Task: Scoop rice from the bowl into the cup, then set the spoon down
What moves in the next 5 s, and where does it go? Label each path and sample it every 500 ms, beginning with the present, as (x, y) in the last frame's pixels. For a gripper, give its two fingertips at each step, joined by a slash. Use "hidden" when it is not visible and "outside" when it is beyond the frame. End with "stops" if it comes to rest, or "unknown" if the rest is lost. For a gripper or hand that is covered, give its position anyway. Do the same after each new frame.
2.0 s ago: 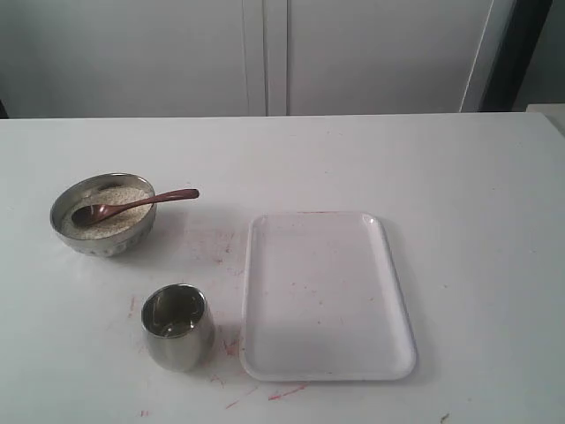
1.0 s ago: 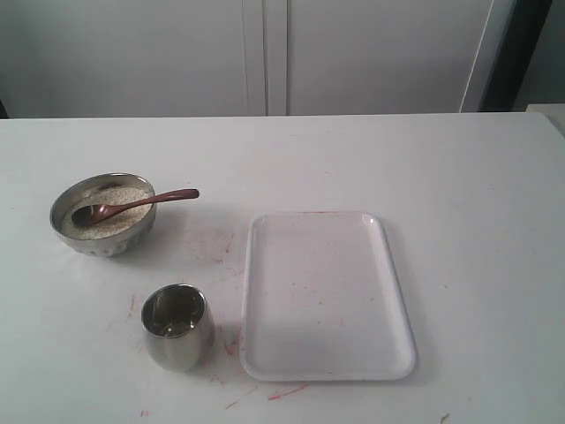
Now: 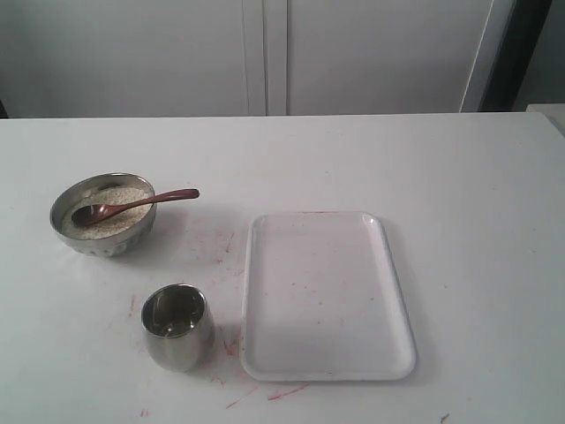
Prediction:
robot's right gripper: outside outside outside outside outside outside outside outside (199, 93)/(199, 93) (167, 122)/(167, 122) (168, 183)/(168, 183)

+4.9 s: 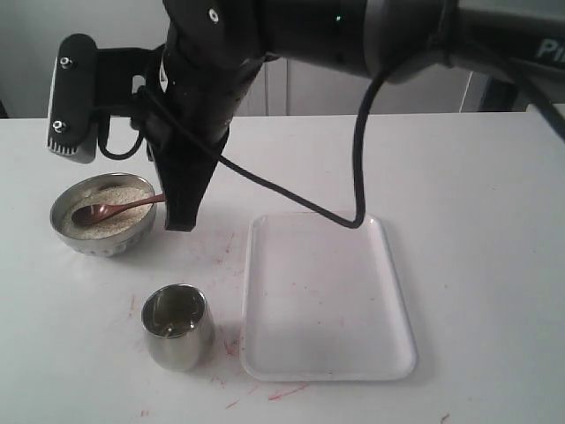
robot's right gripper: (172, 170)/(172, 170) (207, 156)/(207, 156) (187, 171)/(187, 171) (143, 167)/(143, 167) (154, 174)/(163, 162) (165, 192)/(185, 169) (172, 203)/(191, 179) (184, 208)/(194, 180) (180, 211)/(185, 184) (172, 204)/(177, 177) (164, 210)/(168, 183)

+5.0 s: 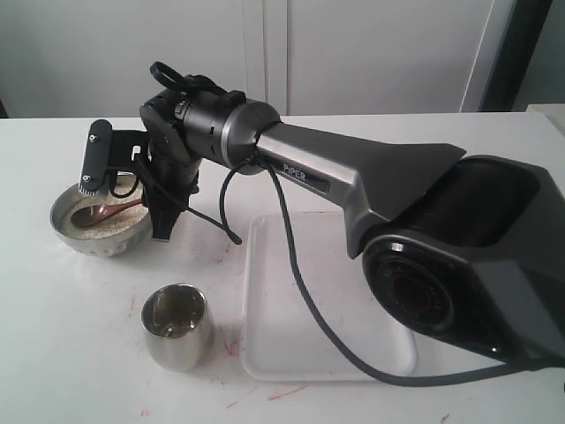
brown wooden spoon: (131, 206) (132, 203) (133, 203) (133, 205) (133, 206) (133, 206) (133, 207) (133, 207) (127, 197) (143, 193) (135, 200)
robot's right gripper: (164, 210)/(168, 183) (162, 211)/(165, 188) (162, 222)/(165, 200) (161, 225)/(165, 203) (162, 228)/(171, 207) (166, 236)/(175, 215) (165, 236)/(174, 215) (162, 231)/(171, 213) (161, 217)/(166, 206) (189, 196)/(189, 183) (179, 185)/(178, 172)

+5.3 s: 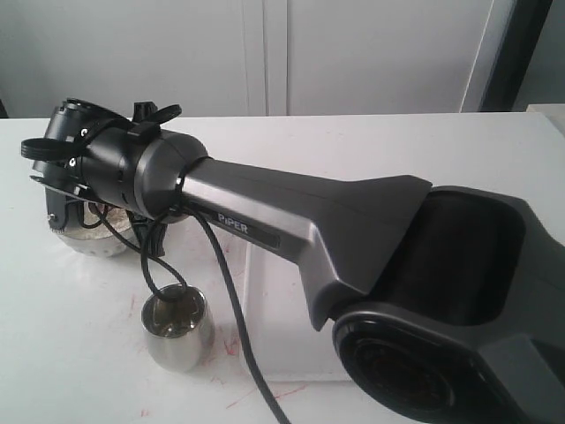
brown wooden spoon: (131, 205) hidden hidden hidden hidden hidden hidden hidden (71, 101) (55, 76) (55, 54)
robot's right gripper: (173, 198)/(172, 185) (171, 217)/(171, 204) (161, 227)/(162, 214) (165, 230)/(169, 217) (174, 233)/(180, 221) (166, 227)/(173, 215) (149, 211)/(158, 199) (128, 196)/(138, 184) (109, 147)/(122, 135) (99, 126)/(113, 113) (100, 101)/(115, 88)

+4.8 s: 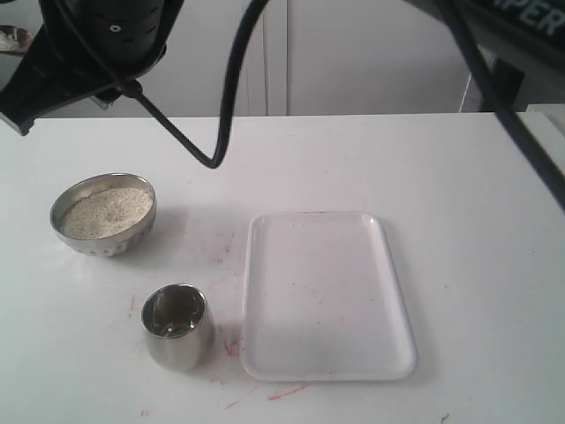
brown wooden spoon: (55, 53) (56, 57) (69, 86) (134, 169) (185, 230) (203, 256) (221, 265) (219, 264) (216, 262) stops
robot's right gripper: (99, 104)/(115, 91) (96, 104)/(111, 91) (130, 140)/(144, 126) (191, 212)/(201, 196) (243, 260)/(250, 243) (271, 272)/(274, 255) (294, 265)/(293, 247) (290, 252)/(286, 235) (286, 245)/(280, 229) (280, 232)/(272, 216) (278, 222)/(269, 207)

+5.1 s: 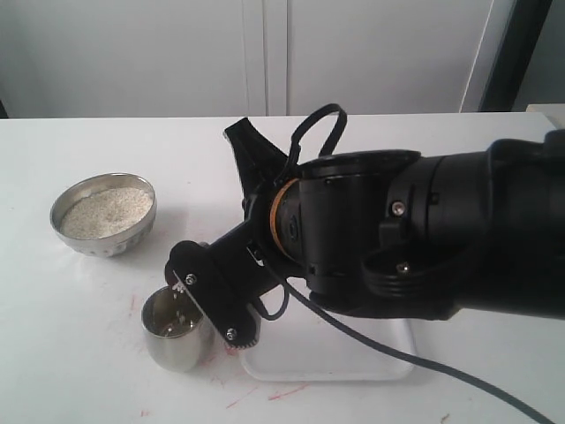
brown wooden spoon: (218, 258) (222, 261) (193, 221) (240, 119) (287, 168) (301, 229) (306, 263) (312, 278) (318, 300) (317, 305) (317, 308)
robot's right gripper: (278, 219)/(269, 204) (275, 222)/(264, 209) (261, 219)/(254, 203) (284, 174)/(299, 162) (294, 229)/(312, 226) (301, 278)/(317, 275) (304, 310)/(320, 308) (308, 320)/(324, 318) (326, 339)/(342, 336) (322, 343)/(337, 340) (321, 341)/(338, 337)

